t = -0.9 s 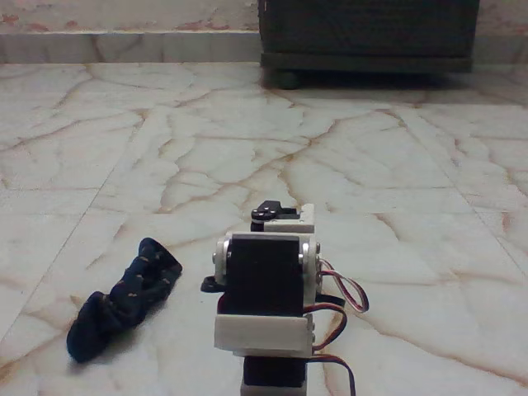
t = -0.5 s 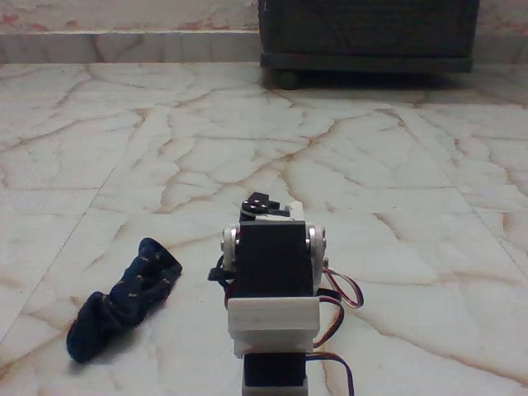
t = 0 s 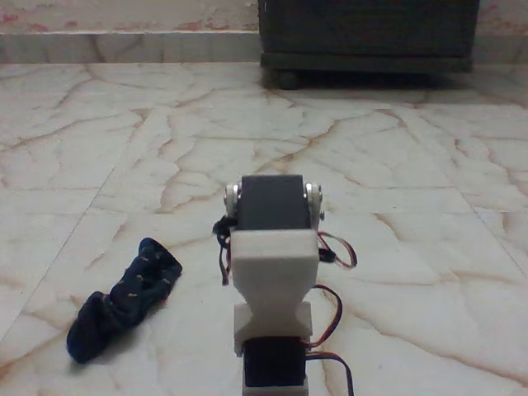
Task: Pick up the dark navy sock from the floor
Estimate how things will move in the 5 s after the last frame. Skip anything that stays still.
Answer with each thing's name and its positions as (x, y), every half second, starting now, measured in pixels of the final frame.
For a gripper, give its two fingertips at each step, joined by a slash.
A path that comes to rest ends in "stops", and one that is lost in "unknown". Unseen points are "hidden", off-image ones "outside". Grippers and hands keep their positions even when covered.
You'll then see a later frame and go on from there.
dark navy sock: (124, 299) (124, 299) (124, 299) (124, 300) (133, 301) (180, 286) (224, 249) (268, 211) (275, 205) (279, 202) (280, 201)
gripper: (276, 228)/(276, 228) (202, 304)/(202, 304) (121, 326)/(117, 323) (115, 358)/(110, 354) (119, 375)/(119, 375) (184, 321)/(184, 321) (251, 257)/(251, 256) (280, 214)/(280, 214) (286, 205)/(286, 205) (290, 202)/(290, 202) (292, 200)/(292, 200)

